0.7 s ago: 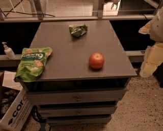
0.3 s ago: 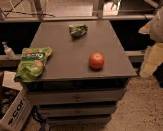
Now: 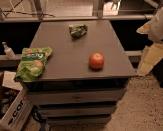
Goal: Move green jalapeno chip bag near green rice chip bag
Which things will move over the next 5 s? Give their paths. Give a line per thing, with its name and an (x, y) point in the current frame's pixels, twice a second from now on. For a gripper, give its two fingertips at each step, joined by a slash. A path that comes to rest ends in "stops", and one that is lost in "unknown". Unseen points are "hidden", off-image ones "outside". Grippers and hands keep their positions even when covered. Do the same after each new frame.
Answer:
robot gripper with yellow fingers: (140, 74)/(137, 31) (117, 63)/(117, 27) (107, 57)/(109, 24) (104, 54)/(106, 22) (99, 49)/(103, 19) (93, 45)/(100, 16) (86, 43)/(94, 16) (81, 41)/(90, 15) (77, 39)/(86, 16) (75, 37)/(82, 18) (77, 32)/(79, 23)

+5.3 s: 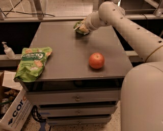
small crumpled green jalapeno chip bag: (82, 28) (81, 30) (76, 34) (68, 41) (58, 47) (55, 51) (54, 53) (54, 55) stops
large green Dang rice chip bag: (33, 64) (33, 64) (33, 64) (32, 64) (29, 67) (23, 71) (21, 72) stops
robot gripper with yellow fingers: (80, 29)/(82, 23) (79, 30)/(81, 24) (77, 34)/(78, 28) (71, 40)/(72, 33) (63, 45)/(62, 38) (60, 50)/(59, 43) (61, 55)/(57, 43) (63, 61)/(55, 40) (65, 66)/(54, 38) (72, 63)/(63, 28) (80, 54)/(77, 18)

